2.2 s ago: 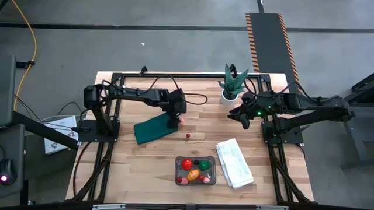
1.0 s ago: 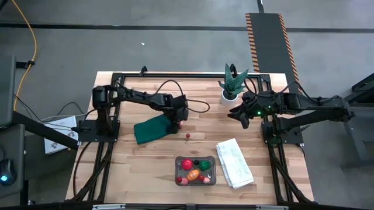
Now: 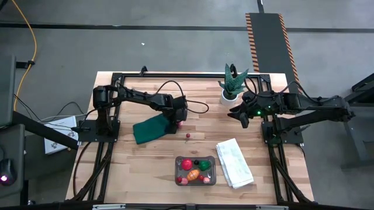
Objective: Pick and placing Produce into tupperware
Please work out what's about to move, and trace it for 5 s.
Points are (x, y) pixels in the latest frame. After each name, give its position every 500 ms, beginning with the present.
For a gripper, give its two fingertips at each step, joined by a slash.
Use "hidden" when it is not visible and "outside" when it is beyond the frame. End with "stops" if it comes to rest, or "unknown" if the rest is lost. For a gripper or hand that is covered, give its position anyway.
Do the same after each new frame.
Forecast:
pink toy fruit: (180, 122) (182, 122) (186, 119) (190, 114) (190, 110) (185, 114) (186, 127) (187, 140) (189, 153) (193, 159) (196, 162)
robot's left gripper: (180, 121)/(178, 128) (180, 122)/(179, 127) (185, 120)/(185, 124) (191, 113)/(190, 118) (191, 109)/(190, 114) (181, 112)/(180, 117) (176, 128)/(175, 133) (177, 146)/(175, 151) (190, 153)/(187, 159) (190, 157)/(188, 163) (195, 161)/(193, 167)

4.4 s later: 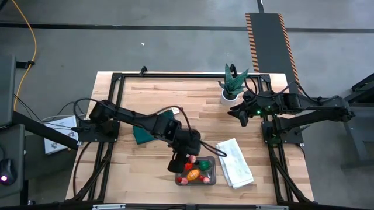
pink toy fruit: (192, 159) (195, 162) (198, 165) (200, 167) (201, 170) (203, 171) (204, 172) (207, 173) stops
robot's left gripper: (192, 156)/(190, 163) (192, 160)/(190, 166) (198, 164)/(197, 170) (203, 166)/(202, 171) (200, 170)/(200, 176) (202, 171)/(202, 176) (203, 171)/(202, 176) (202, 170)/(202, 178) (198, 164)/(198, 170) (189, 148)/(189, 155) (184, 126)/(185, 132)
robot's right gripper: (227, 113)/(230, 109) (228, 111)/(230, 108) (233, 109)/(235, 105) stops

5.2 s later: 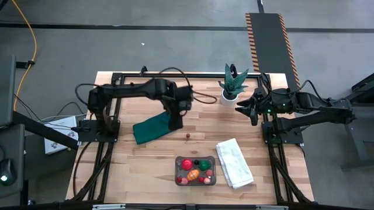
robot's left gripper: (179, 116)/(180, 122) (174, 103)/(176, 109) (169, 108)/(170, 113) (174, 104)/(173, 109) (178, 103)/(176, 109) (179, 105)/(177, 111) (180, 107)/(178, 112) (181, 104)/(179, 109) (182, 105)/(180, 110) stops
robot's right gripper: (235, 108)/(236, 104) (234, 106)/(236, 102) (232, 102)/(235, 99) (227, 104)/(230, 101) (226, 100)/(228, 97) (226, 99)/(228, 96) stops

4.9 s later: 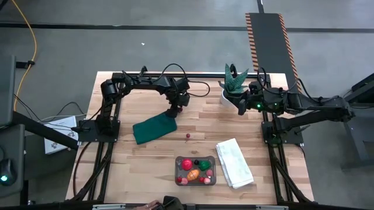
dark red cherry: (181, 109) (181, 109) (181, 109) (181, 109) (180, 109) (181, 109) (188, 106) (195, 103) (194, 124) (192, 147) (195, 156)
robot's left gripper: (181, 107)/(180, 112) (181, 107)/(180, 112) (182, 107)/(180, 112) (181, 107)/(180, 111) (181, 108)/(180, 111) (180, 108)/(179, 111) (190, 101)/(190, 104) (197, 102)/(196, 106) (196, 124)/(194, 127) (193, 145)/(191, 149) (196, 156)/(195, 160)
robot's right gripper: (226, 97)/(229, 94) (226, 97)/(229, 94) (226, 97)/(229, 94) (226, 97)/(229, 94) (226, 97)/(229, 94) (226, 97)/(229, 94) (226, 97)/(229, 94) (226, 98)/(229, 95) (229, 99)/(231, 96) (238, 104)/(239, 101) (243, 109)/(243, 105)

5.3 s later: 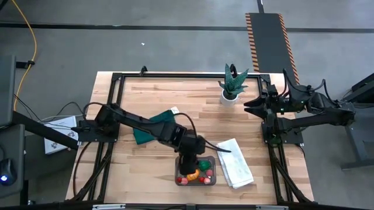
robot's left gripper: (196, 156)/(196, 160) (192, 161)/(193, 165) (192, 169)/(192, 173) (193, 167)/(194, 171) (196, 167)/(196, 171) (195, 165)/(197, 173) (190, 156)/(191, 162) (184, 138)/(185, 143) (181, 129)/(181, 134) (168, 128)/(167, 133) (150, 132)/(150, 137)

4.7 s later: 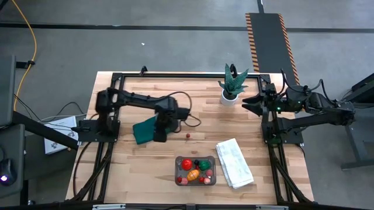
robot's left gripper: (157, 131)/(157, 135) (154, 130)/(155, 134) (169, 115)/(170, 120) (170, 117)/(173, 120) (176, 125)/(180, 127) (182, 127)/(186, 128) (190, 128)/(195, 129) (190, 130)/(195, 131) (186, 134)/(191, 135) stops
robot's right gripper: (241, 105)/(241, 101) (241, 101)/(242, 97) (234, 97)/(236, 94) (223, 101)/(225, 98) (225, 106)/(227, 102) (230, 105)/(232, 100) (233, 104)/(235, 99) (235, 105)/(237, 100) stops

